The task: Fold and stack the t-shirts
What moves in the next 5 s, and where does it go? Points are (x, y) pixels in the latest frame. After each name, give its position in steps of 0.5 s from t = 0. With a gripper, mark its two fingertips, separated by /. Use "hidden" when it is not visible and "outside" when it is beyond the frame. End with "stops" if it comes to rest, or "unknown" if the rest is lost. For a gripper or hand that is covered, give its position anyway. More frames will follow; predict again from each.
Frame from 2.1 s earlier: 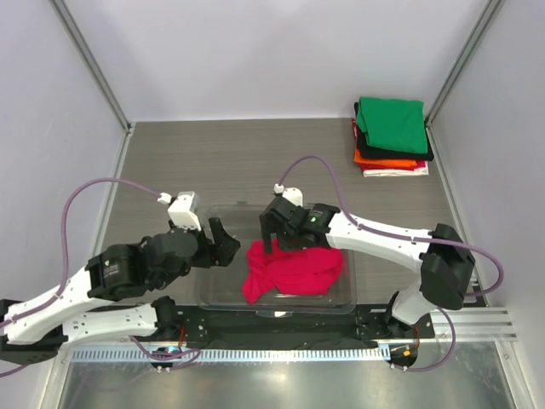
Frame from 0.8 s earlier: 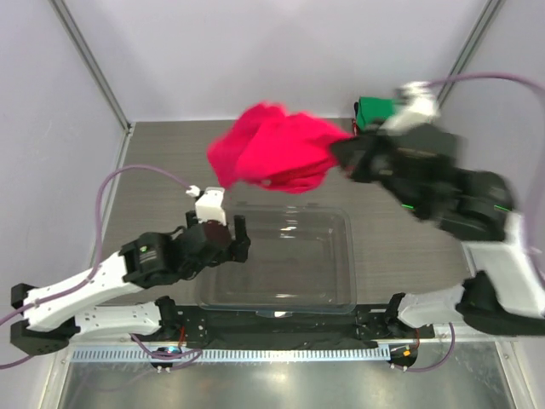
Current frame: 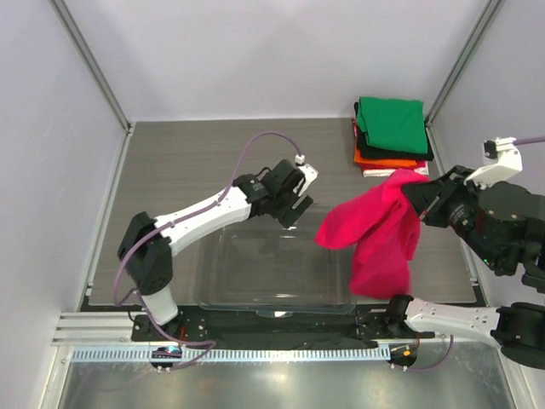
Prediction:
crimson t-shirt: (380, 232) (387, 228) (378, 243) (365, 247) (357, 251) (353, 251) (307, 211) (283, 212) (286, 237) (284, 237) (288, 231)
clear plastic bin: (276, 259) (264, 244) (223, 196) (185, 171) (170, 166) (147, 172) (130, 173) stops
robot's left gripper: (270, 199)/(290, 218) (273, 213)/(276, 216) (183, 189)/(192, 190) (169, 154)/(194, 153) (243, 169)/(264, 168) (193, 188)/(215, 183) (179, 174)/(201, 166) (166, 162)/(190, 152) (176, 222)/(199, 211) (181, 230)/(203, 221) (183, 230)/(204, 221)
robot's right gripper: (405, 185)/(406, 186) (415, 192)/(416, 193) (401, 196)/(402, 197) (382, 201)/(383, 201) (362, 211)/(363, 211) (354, 211)/(355, 211) (294, 176)/(294, 176) (348, 173)/(383, 178) (309, 241)/(336, 244) (285, 292)/(309, 287) (302, 277)/(302, 277)

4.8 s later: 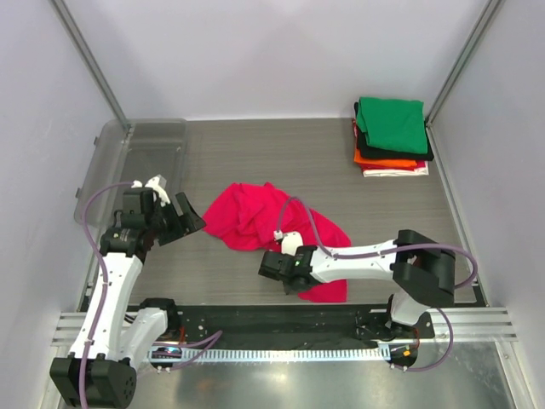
crimson t-shirt: (284, 238) (293, 220) (298, 235) (304, 238) (306, 237) (266, 179) (289, 209) (313, 237) (319, 240) stops
robot's left gripper: (183, 232)/(204, 223) (182, 230)/(202, 221) (191, 234)/(211, 225) (217, 239)/(237, 231) (234, 210)/(234, 210) (236, 52)/(237, 52) (283, 196)/(303, 194) (256, 176)/(275, 175) (244, 184)/(261, 182) (238, 188)/(254, 184) (242, 196)/(257, 191)
robot's right gripper: (294, 287)/(300, 285) (306, 181)/(306, 181) (357, 211)/(357, 211) (356, 226)/(356, 226) (349, 226)/(349, 226) (350, 185)/(350, 185) (360, 212)/(360, 212) (349, 228)/(380, 235) (328, 189)/(355, 195) (323, 178)/(342, 182) (321, 177)/(332, 179)

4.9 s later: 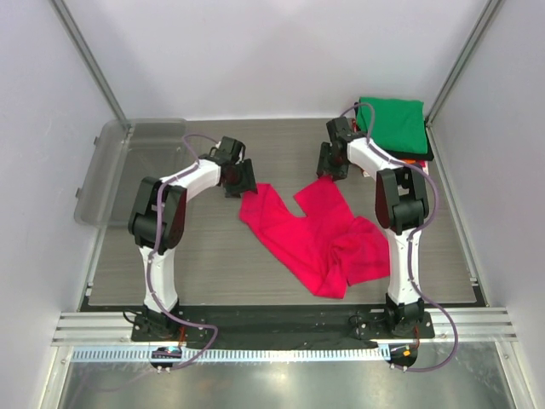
crimson t-shirt: (319, 240) (319, 240) (317, 213) (325, 185) (316, 206) (297, 244) (288, 247) (288, 247) (287, 236) (284, 212) (284, 211)
robot's left gripper: (242, 196)/(257, 192) (257, 187)/(257, 186) (242, 148)/(242, 148) (164, 121)/(164, 121) (93, 151)/(93, 151) (177, 134)/(177, 134) (186, 167)/(201, 161) (200, 195)/(213, 188) (210, 198)/(222, 193) (209, 171)/(220, 165) (196, 185)/(210, 178)
robot's right gripper: (320, 177)/(333, 179) (323, 178)/(324, 178) (339, 134)/(339, 134) (450, 100)/(450, 100) outside (382, 89)/(382, 89) (329, 131)/(355, 134) (315, 178)/(339, 183) (309, 179)/(332, 183) (305, 149)/(326, 154) (298, 153)/(323, 157)

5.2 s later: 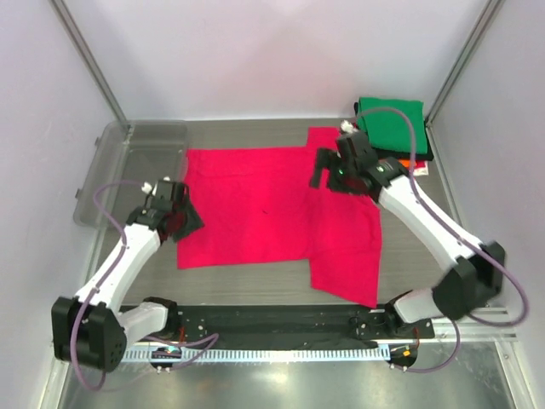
crimson t-shirt: (284, 210) (284, 210) (284, 210) (284, 210) (284, 210) (283, 209) (284, 210) (283, 210) (283, 203) (284, 194) (284, 193)
robot's left gripper: (189, 232)/(201, 224) (175, 267)/(183, 257) (178, 262)/(183, 255) (181, 255)/(182, 255) (182, 255)/(182, 255) (182, 257)/(182, 256) (188, 262)/(188, 262) (181, 254)/(181, 254) (180, 233)/(181, 233) (183, 208)/(183, 208) (174, 198)/(185, 186)
robot's right gripper: (312, 183)/(341, 188) (346, 242)/(371, 258) (348, 243)/(373, 260) (346, 265)/(370, 282) (341, 284)/(353, 292) (349, 285)/(349, 285) (368, 265)/(368, 265) (368, 266)/(368, 266) (357, 217)/(357, 217) (357, 187)/(357, 187) (342, 157)/(370, 162)

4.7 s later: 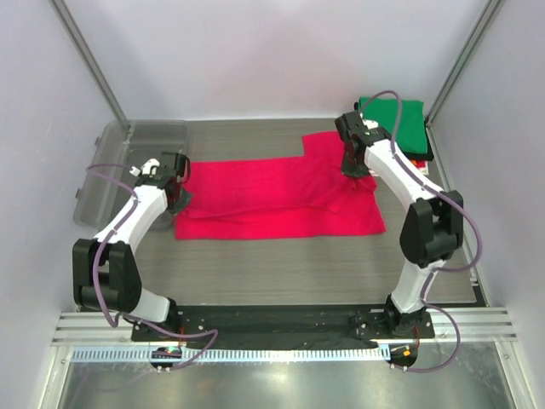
crimson t-shirt: (284, 193) (284, 193) (284, 193) (284, 193) (288, 189) (289, 200) (287, 230) (288, 232) stops
robot's left gripper: (181, 208)/(182, 207) (173, 194)/(184, 181) (185, 244)/(197, 232) (186, 245)/(197, 234) (190, 234)/(191, 232) (183, 218)/(183, 217) (188, 266)/(188, 265) (172, 260)/(188, 236) (148, 238)/(174, 222) (145, 237)/(171, 221) (144, 236)/(170, 220)
robot's right gripper: (353, 177)/(355, 177) (360, 173)/(388, 182) (369, 226)/(386, 238) (370, 226)/(378, 231) (377, 229)/(377, 229) (393, 210)/(393, 210) (380, 245)/(393, 263) (377, 214)/(396, 235) (323, 144)/(347, 149) (323, 150)/(341, 152) (331, 152)/(331, 152)

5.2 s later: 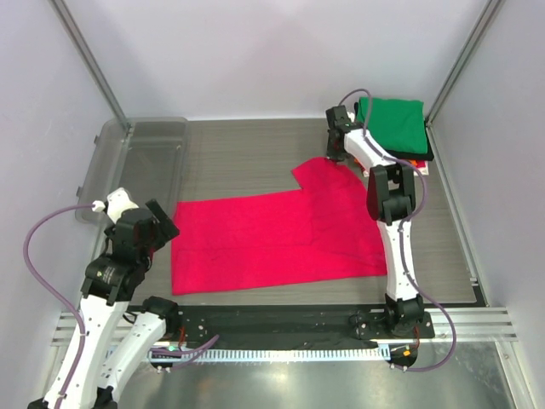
robot's left gripper: (144, 236)/(170, 220) (173, 227)/(198, 216) (196, 197)/(218, 187) (206, 200)/(222, 195) (208, 196)/(219, 192) (212, 196)/(212, 196) (206, 174)/(206, 174) (193, 182)/(193, 182) (188, 201)/(188, 201) (184, 220)/(184, 220) (183, 232)/(184, 231)
robot's right gripper: (335, 160)/(335, 160) (371, 159)/(371, 159) (409, 189)/(409, 189) (405, 189)/(405, 189) (401, 189)/(402, 189) (399, 189)/(400, 189) (388, 151)/(389, 151) (379, 161)/(380, 161) (388, 203)/(388, 203) (394, 233)/(394, 233) (396, 243)/(398, 245)

